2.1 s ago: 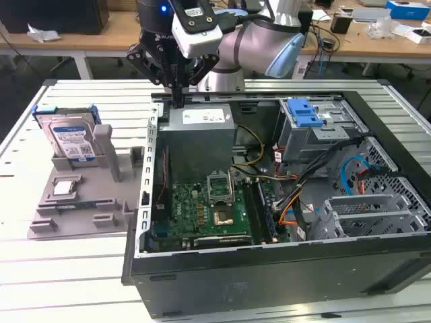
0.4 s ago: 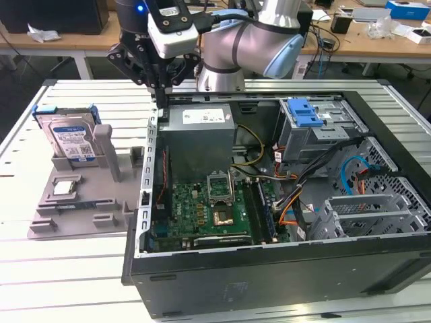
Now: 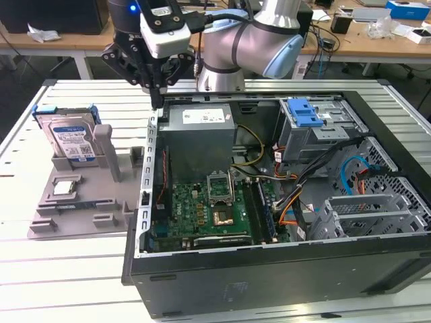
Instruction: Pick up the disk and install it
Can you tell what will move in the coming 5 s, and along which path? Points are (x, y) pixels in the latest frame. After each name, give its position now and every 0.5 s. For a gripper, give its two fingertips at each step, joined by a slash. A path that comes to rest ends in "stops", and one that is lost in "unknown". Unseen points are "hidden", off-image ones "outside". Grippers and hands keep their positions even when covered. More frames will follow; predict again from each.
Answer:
black two-finger gripper: (155, 108)/(160, 108) (139, 108)/(144, 108) (127, 108)/(132, 108) (117, 108)/(123, 108) (109, 108)/(115, 108) (101, 108)/(106, 108) (92, 108)/(97, 108) (81, 109)/(86, 108) (70, 109)/(75, 108) (61, 109)/(66, 108) (54, 109)/(60, 109)

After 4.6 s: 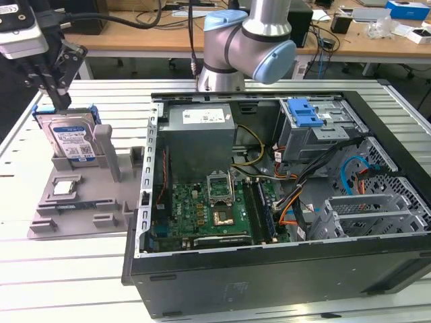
black two-finger gripper: (59, 109)/(65, 108) (53, 109)/(58, 109) (47, 110)/(53, 109) (42, 110)/(47, 109) (36, 109)/(42, 109) (31, 109)/(36, 108) (25, 109)/(30, 108) (20, 108)/(25, 108) (17, 106)/(22, 105) stops

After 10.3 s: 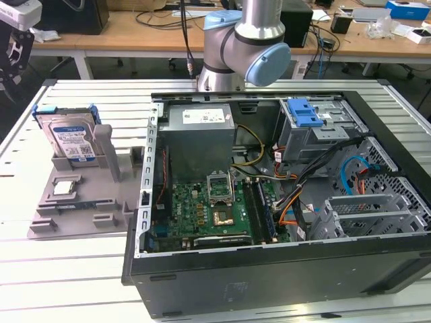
black two-finger gripper: (16, 103)/(20, 102) (16, 103)/(20, 101) (16, 103)/(20, 101) (16, 103)/(20, 101) (16, 103)/(20, 101) (16, 103)/(20, 100) (15, 103)/(19, 100) (14, 103)/(18, 99) (12, 104)/(18, 97) (10, 105)/(19, 95) (7, 107)/(20, 92)

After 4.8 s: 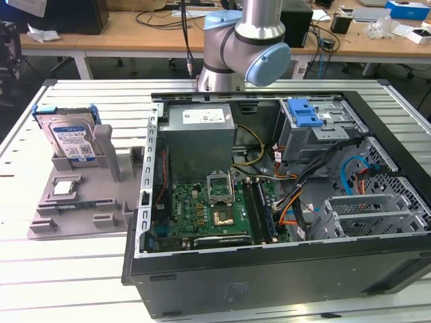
black two-finger gripper: (9, 106)/(20, 94) (5, 108)/(22, 89) (3, 109)/(23, 87) (3, 110)/(24, 87) (4, 110)/(25, 88) (6, 111)/(26, 89) (8, 112)/(28, 90) (10, 115)/(30, 92) (15, 117)/(34, 94) (22, 118)/(40, 96) (28, 118)/(44, 97)

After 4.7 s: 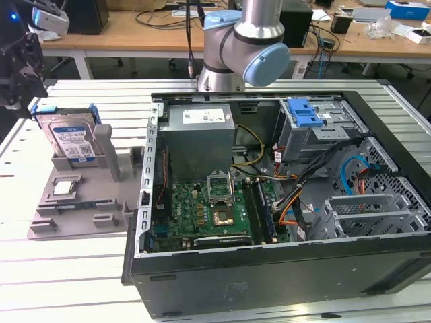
black two-finger gripper: (25, 118)/(42, 96) (31, 119)/(46, 98) (36, 120)/(49, 99) (40, 122)/(52, 101) (45, 126)/(54, 105) (48, 129)/(57, 108) (52, 133)/(59, 111) (53, 133)/(60, 113) (54, 132)/(60, 115) (55, 132)/(59, 117) (56, 131)/(59, 119)

